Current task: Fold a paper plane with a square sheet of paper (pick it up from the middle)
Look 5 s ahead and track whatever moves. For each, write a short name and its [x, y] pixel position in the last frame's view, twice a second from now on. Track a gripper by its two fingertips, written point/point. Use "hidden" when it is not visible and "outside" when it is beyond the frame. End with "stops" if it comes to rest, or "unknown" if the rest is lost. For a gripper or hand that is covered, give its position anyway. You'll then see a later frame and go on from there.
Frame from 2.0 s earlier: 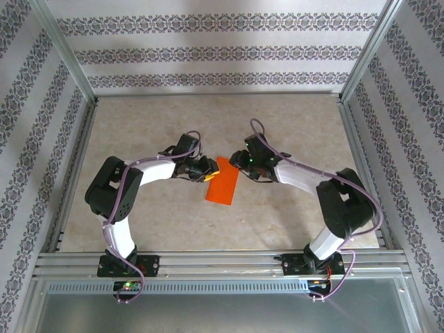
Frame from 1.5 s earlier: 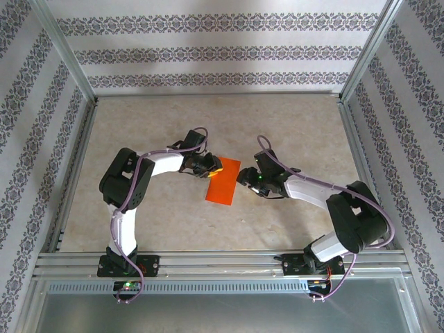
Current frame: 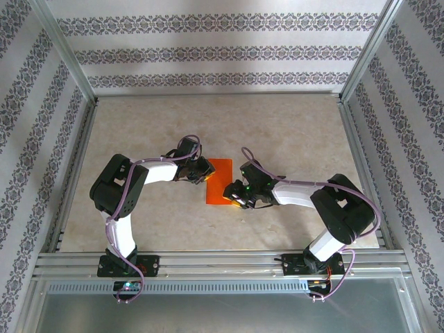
robot's right gripper: [225, 197]/[232, 202] [227, 198]/[234, 202] [225, 198]/[232, 202] [227, 198]/[234, 202] [225, 199]/[232, 203] [220, 195]/[227, 198] [222, 194]/[229, 198] [225, 197]/[230, 200] [226, 195]/[231, 198] [230, 196]/[231, 198] [238, 200]/[238, 200]

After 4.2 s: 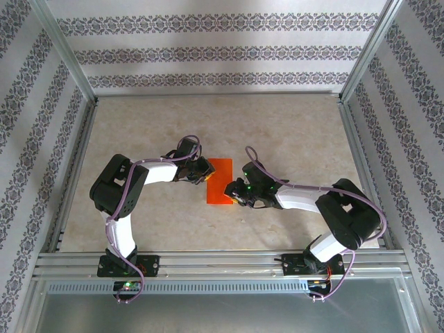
robot's left gripper: [211, 175]/[213, 173] [213, 174]/[217, 171] [218, 171]/[222, 168] [216, 177]/[220, 175] [216, 177]/[220, 175] [216, 176]/[219, 175] [213, 173]/[216, 172] [213, 176]/[215, 175] stops
robot's right gripper: [225, 193]/[230, 197] [233, 198]/[233, 198] [238, 199]/[238, 199] [235, 195]/[235, 195] [223, 189]/[223, 189] [220, 185]/[220, 185] stops

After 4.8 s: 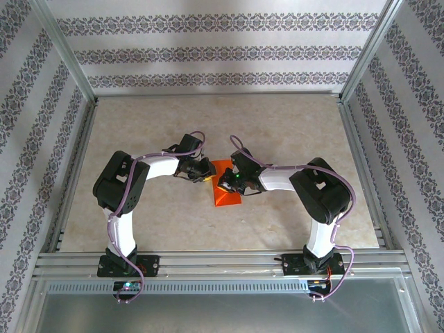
robot's left gripper: [213, 176]/[215, 175] [213, 176]/[215, 175] [209, 175]/[212, 173] [201, 171]/[204, 169] [200, 178]/[203, 177] [208, 180]/[211, 178] [214, 186]/[216, 185] stops
robot's right gripper: [219, 186]/[219, 186] [219, 186]/[219, 186] [218, 185]/[220, 187] [215, 183]/[220, 187] [215, 183]/[220, 187] [217, 184]/[220, 187] [219, 186]/[220, 186] [219, 186]/[219, 186] [221, 186]/[221, 186] [227, 185]/[227, 185] [230, 186]/[230, 186]

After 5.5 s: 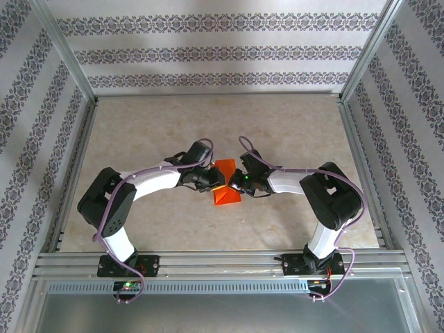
robot's left gripper: [222, 186]/[224, 185] [221, 199]/[224, 198] [219, 199]/[221, 199] [218, 200]/[220, 199] [217, 201]/[219, 200] stops
robot's right gripper: [230, 186]/[230, 186] [231, 186]/[231, 186] [231, 186]/[231, 186] [231, 186]/[231, 186] [231, 186]/[231, 186] [230, 183]/[230, 183] [224, 194]/[224, 194] [224, 193]/[224, 193] [225, 192]/[225, 192] [223, 190]/[223, 190] [229, 185]/[229, 185]

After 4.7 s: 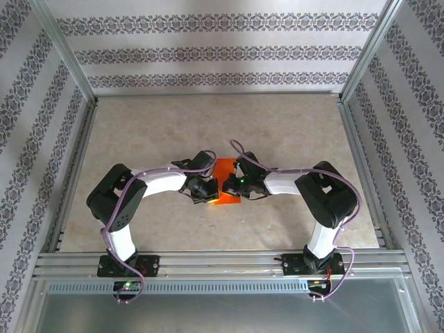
robot's left gripper: [216, 200]/[216, 200] [216, 200]/[216, 200] [216, 199]/[216, 199] [216, 199]/[217, 198] [221, 196]/[223, 196] [218, 200]/[219, 199] [211, 200]/[212, 200] [219, 185]/[220, 185] [216, 183]/[216, 183] stops
robot's right gripper: [223, 191]/[223, 191] [236, 178]/[236, 178] [240, 169]/[240, 169] [228, 184]/[228, 184] [228, 184]/[228, 184] [228, 185]/[228, 185] [227, 185]/[228, 185] [229, 173]/[232, 175] [232, 180]/[237, 185] stops

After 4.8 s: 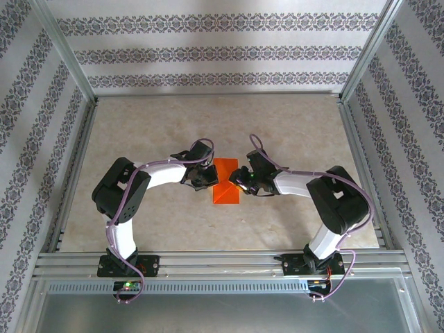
orange folded paper: [225, 181] [225, 180] [225, 179] [230, 170] [225, 156] [222, 148] [221, 149] [190, 144] [198, 162] [200, 166] [200, 166]
robot's left gripper: [215, 184]/[216, 183] [215, 184]/[216, 183] [215, 183]/[215, 183] [201, 161]/[208, 156] [212, 160]/[219, 149] [219, 158]/[222, 153] [217, 157]/[218, 156] [190, 151]/[191, 151] [194, 165]/[195, 165] [201, 168]/[215, 166] [156, 170]/[171, 160]
robot's right gripper: [230, 181]/[236, 186] [228, 183]/[232, 186] [225, 183]/[227, 184] [230, 169]/[230, 169] [228, 151]/[228, 151] [224, 149]/[225, 149] [233, 149]/[236, 155] [253, 153]/[264, 162] [261, 160]/[274, 168] [256, 168]/[269, 176] [200, 173]/[211, 176]

